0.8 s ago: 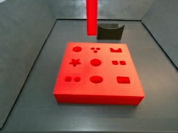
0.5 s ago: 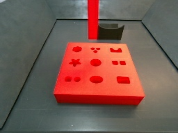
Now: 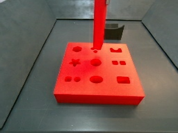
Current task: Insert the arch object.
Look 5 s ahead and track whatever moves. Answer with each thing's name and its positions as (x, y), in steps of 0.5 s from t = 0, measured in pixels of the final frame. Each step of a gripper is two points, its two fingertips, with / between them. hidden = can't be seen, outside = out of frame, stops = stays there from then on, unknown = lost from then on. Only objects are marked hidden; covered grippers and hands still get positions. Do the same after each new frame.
red arch peg: (100, 24) (101, 21) (103, 19) (107, 22) (115, 23) (120, 26) (122, 28) (121, 30) (122, 33) (121, 36) (120, 41)
gripper: (110, 3)/(95, 2) (111, 1)/outside (111, 1)/outside (112, 11)/(106, 6) (119, 14)/(116, 10) (125, 12)/(123, 8) (128, 18)/(126, 14) (123, 20)/(122, 15) (126, 20)/(124, 15) (126, 25)/(124, 20) (122, 37)/(121, 31)

